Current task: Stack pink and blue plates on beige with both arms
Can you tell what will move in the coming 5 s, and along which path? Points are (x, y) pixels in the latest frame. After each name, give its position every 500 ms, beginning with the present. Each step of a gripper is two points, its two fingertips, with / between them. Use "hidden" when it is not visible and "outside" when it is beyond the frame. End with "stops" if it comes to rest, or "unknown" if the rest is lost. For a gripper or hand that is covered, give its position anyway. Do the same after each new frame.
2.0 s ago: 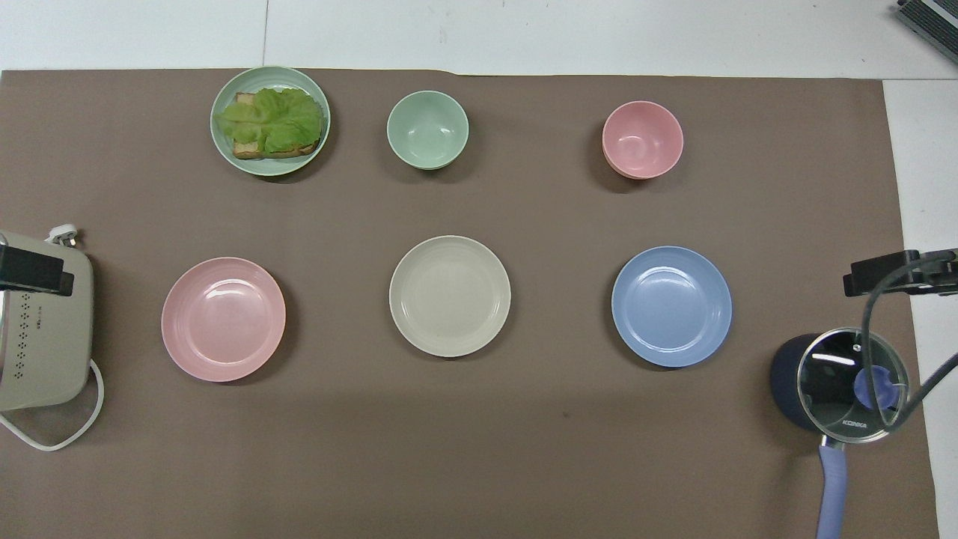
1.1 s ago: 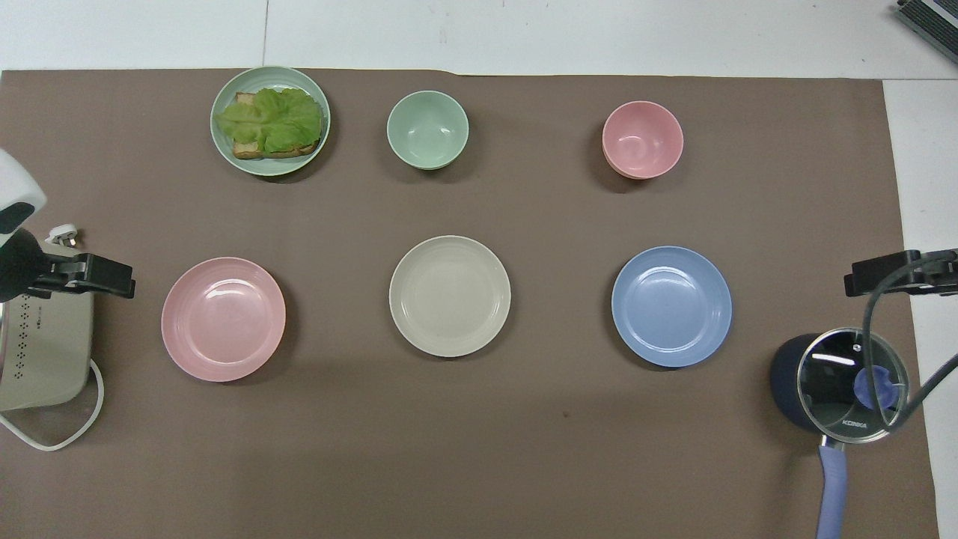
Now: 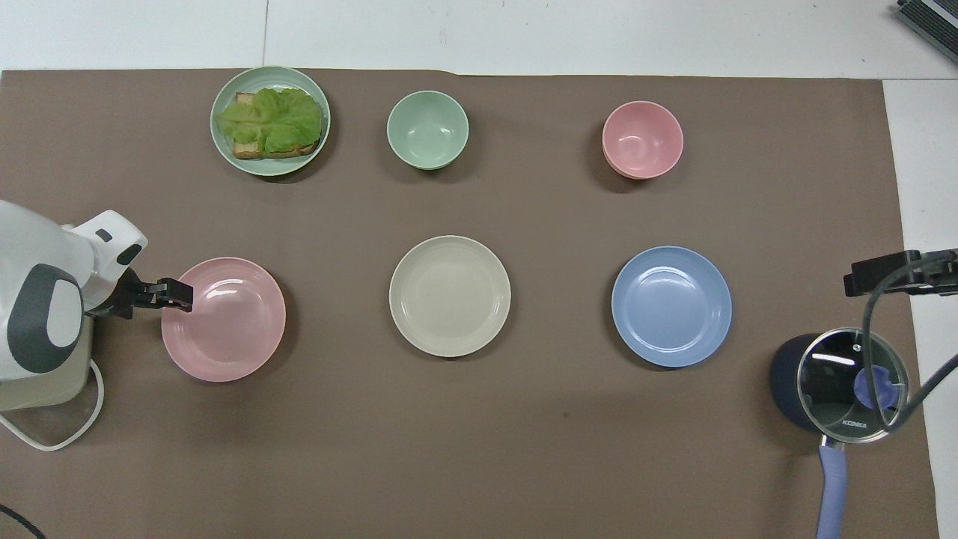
pink plate: (223, 319) (223, 319) (222, 318) (229, 305) (305, 281) (410, 281) (442, 281) (450, 288) stops
robot's left gripper: (185, 303)/(129, 310) (187, 317)/(142, 323) (167, 324)/(163, 325) (143, 313)/(140, 314) (243, 290)/(240, 290) (349, 295)/(346, 296) (381, 297)/(378, 298) (397, 305)/(394, 306) (403, 301)/(379, 309) (377, 273)/(326, 291) (251, 244)/(189, 258)
robot's right gripper: (941, 285)/(853, 285) (941, 285)/(853, 285) (941, 285)/(853, 285) (942, 285)/(854, 285) (942, 286)/(855, 286) (946, 291)/(858, 291) (946, 297)/(858, 297) (953, 298)/(866, 297) (953, 299)/(865, 297) (950, 295)/(863, 294) (888, 290)/(811, 290)

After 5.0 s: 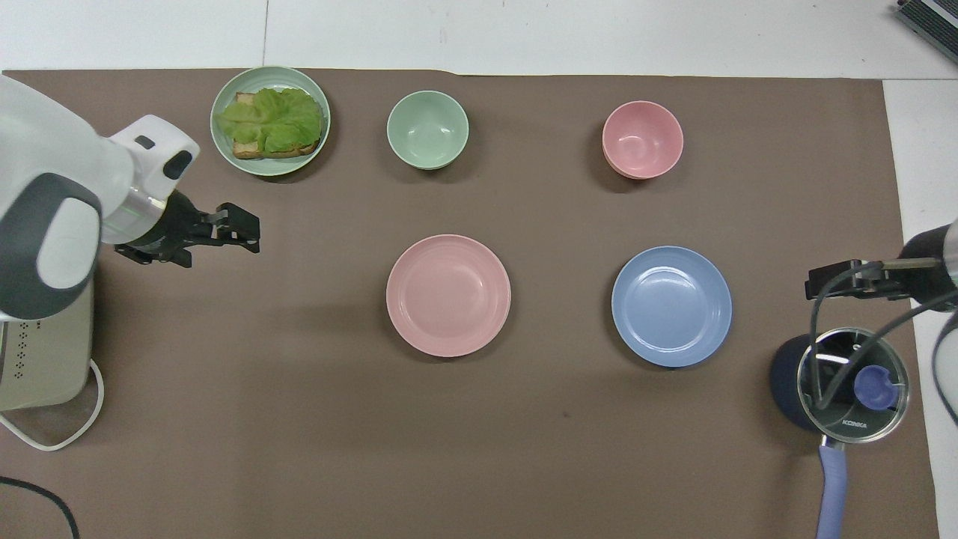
blue plate: (671, 305) (671, 305) (671, 305) (671, 306) (678, 311) (684, 307) (616, 301) (477, 293) (446, 293) stops
robot's left gripper: (252, 244)/(190, 258) (145, 228)/(69, 235) (99, 225)/(12, 233) stops
robot's right gripper: (889, 290)/(812, 290) (786, 294)/(729, 301) (761, 314)/(710, 321) (747, 319)/(709, 323) (730, 314)/(724, 315) (746, 299)/(743, 300) (677, 296)/(674, 296) (542, 304)/(539, 304) (504, 306)/(501, 306) stops

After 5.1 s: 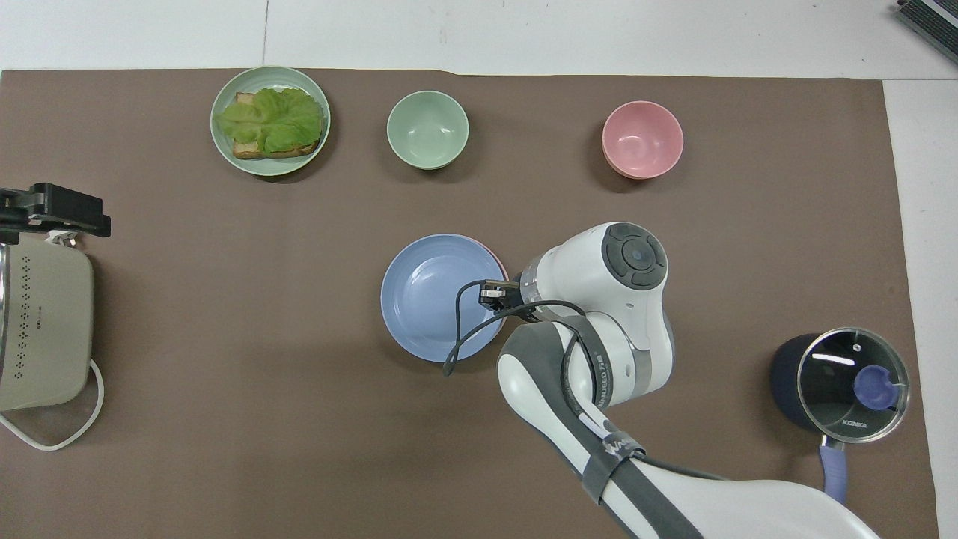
robot's right gripper: (503, 310)/(500, 309) (514, 307)/(503, 305) (545, 300)/(497, 295) (640, 250)/(582, 248) (742, 252)/(675, 244) (854, 261)/(778, 252) (946, 262)/(857, 253) (953, 274)/(862, 268) (944, 284)/(854, 279) (945, 294)/(855, 289) (939, 294)/(850, 289)

